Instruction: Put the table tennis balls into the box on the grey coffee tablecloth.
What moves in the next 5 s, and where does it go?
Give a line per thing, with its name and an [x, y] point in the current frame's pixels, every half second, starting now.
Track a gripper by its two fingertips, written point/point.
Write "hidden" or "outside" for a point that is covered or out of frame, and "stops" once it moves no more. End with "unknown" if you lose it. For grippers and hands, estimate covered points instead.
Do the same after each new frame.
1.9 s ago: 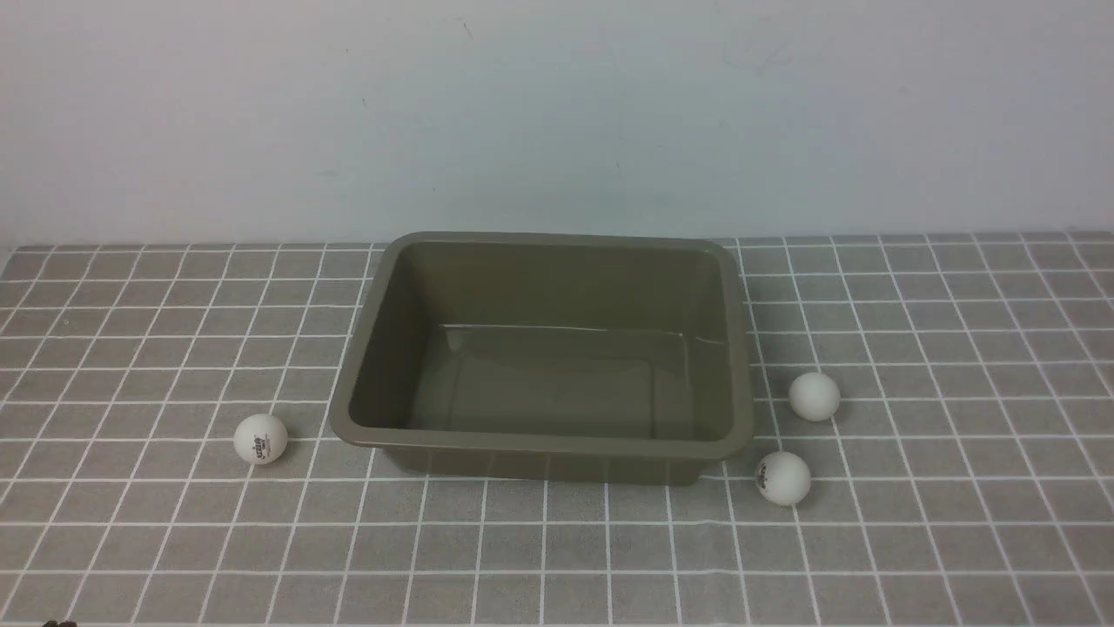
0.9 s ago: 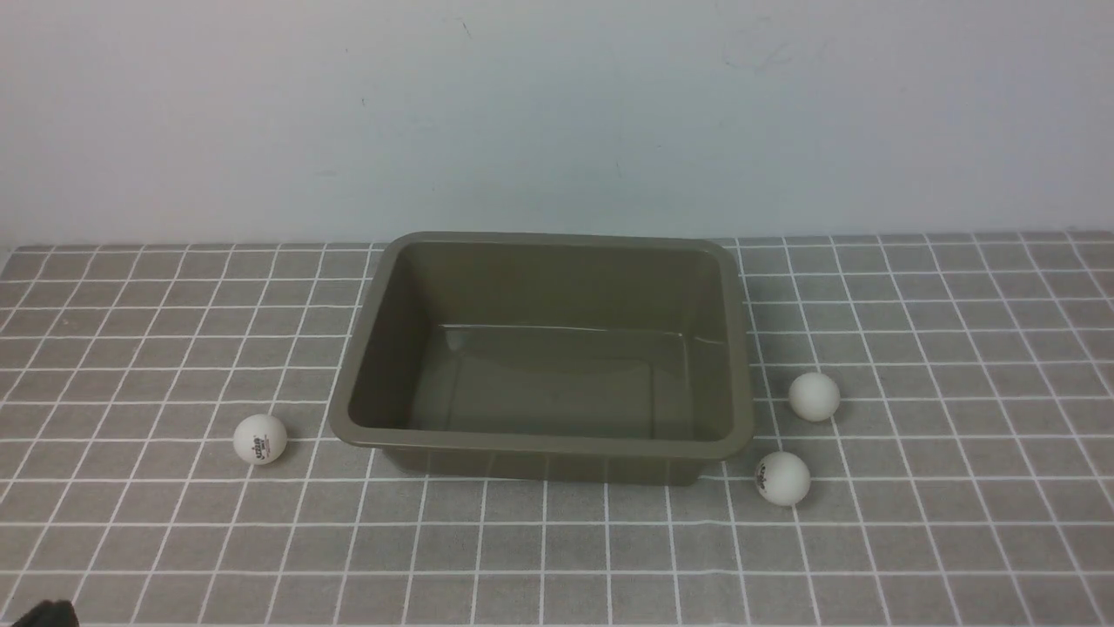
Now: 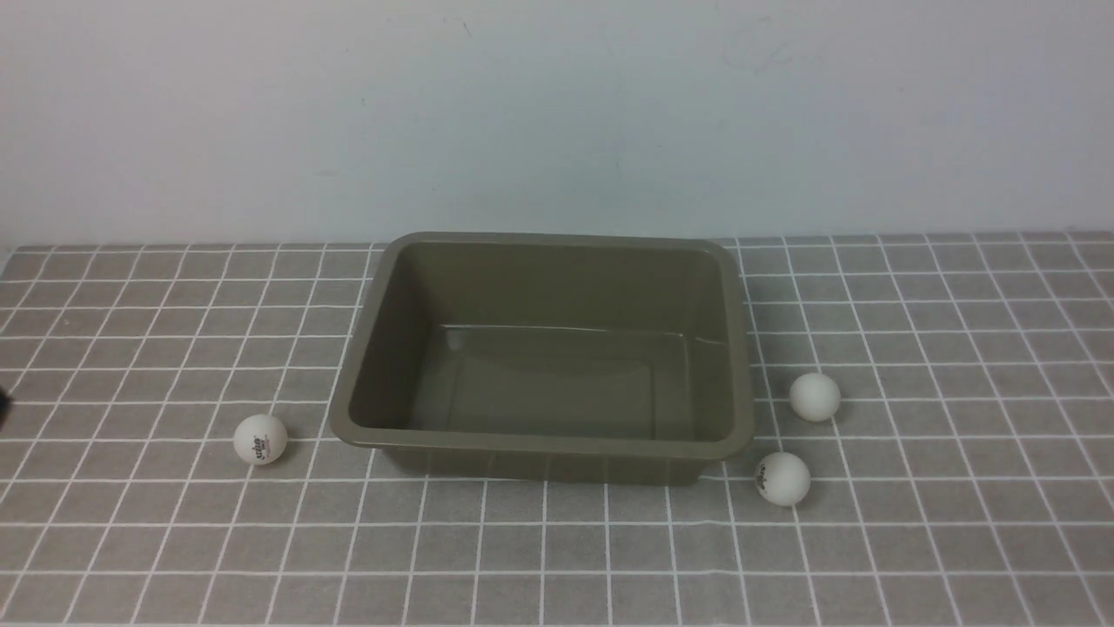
olive green plastic box: [541, 355] [541, 355] [541, 355] [541, 355] [541, 355] [539, 356] [539, 356] [556, 356] [590, 359] stops
white table tennis ball: [259, 439] [259, 439] [259, 439] [254, 443] [313, 349] [443, 373] [526, 401] [570, 391] [584, 397] [583, 398] [593, 402]
white table tennis ball: [783, 477] [783, 477] [783, 477] [783, 477] [783, 477] [791, 477] [740, 418] [657, 371] [659, 393] [663, 383] [662, 382]
white table tennis ball: hidden hidden hidden hidden hidden hidden hidden hidden [376, 367] [396, 370] [451, 382]
robot's left gripper: outside [198, 421]/[198, 421] [232, 401]/[251, 402] [238, 440]/[293, 440] [240, 344]/[288, 344] [444, 358]/[506, 361] [256, 238]/[257, 238] [377, 348]/[377, 348] [351, 341]/[367, 344] [352, 356]/[406, 361] [284, 290]/[327, 295]
robot's right gripper: outside outside outside [1110, 394]/[1110, 394] [880, 427]/[903, 421] [762, 471]/[827, 457] [781, 389]/[828, 385] [639, 319]/[702, 304] [771, 238]/[838, 215] [783, 234]/[850, 213] [945, 199]/[964, 197]

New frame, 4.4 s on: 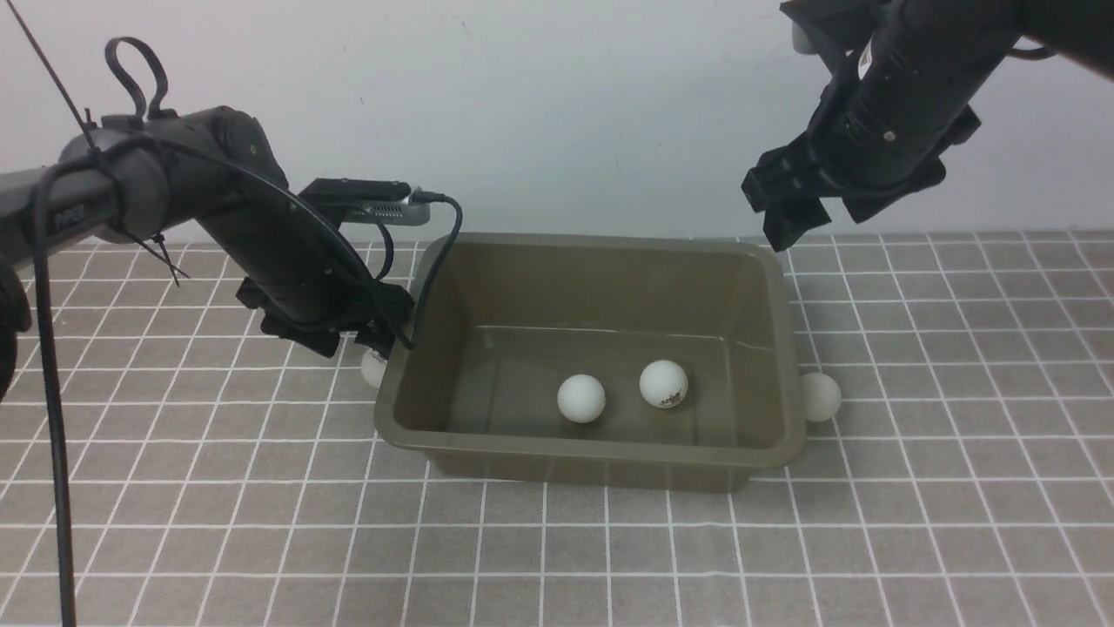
white table tennis ball: [581, 397] [591, 401] [600, 405] [609, 408] [619, 412] [628, 416] [619, 413] stops
white table tennis ball: [663, 383] [662, 382] [661, 381] [655, 379] [631, 374] [607, 369] [567, 352] [549, 336] [562, 331] stops
white table tennis ball: [815, 395] [816, 396] [817, 397] [809, 399] [764, 407] [719, 415] [719, 416] [717, 407] [714, 385] [714, 375] [707, 386]
white table tennis ball: [385, 367] [440, 379] [495, 391] [543, 401] [562, 401] [581, 401] [570, 408] [563, 413] stops
robot's left gripper: [343, 346]/[401, 354] [301, 338]/[341, 342] [453, 314]/[493, 325] [412, 315]/[420, 317] [196, 190]/[196, 190] [77, 365]/[77, 365] [85, 340]/[85, 340] [93, 370]/[93, 370] outside outside outside
robot's right gripper: [781, 234]/[849, 213] [888, 198]/[922, 192] [851, 365]/[889, 368] [801, 400]/[844, 403] [722, 263]/[766, 258] [693, 172]/[756, 162] outside outside outside stops

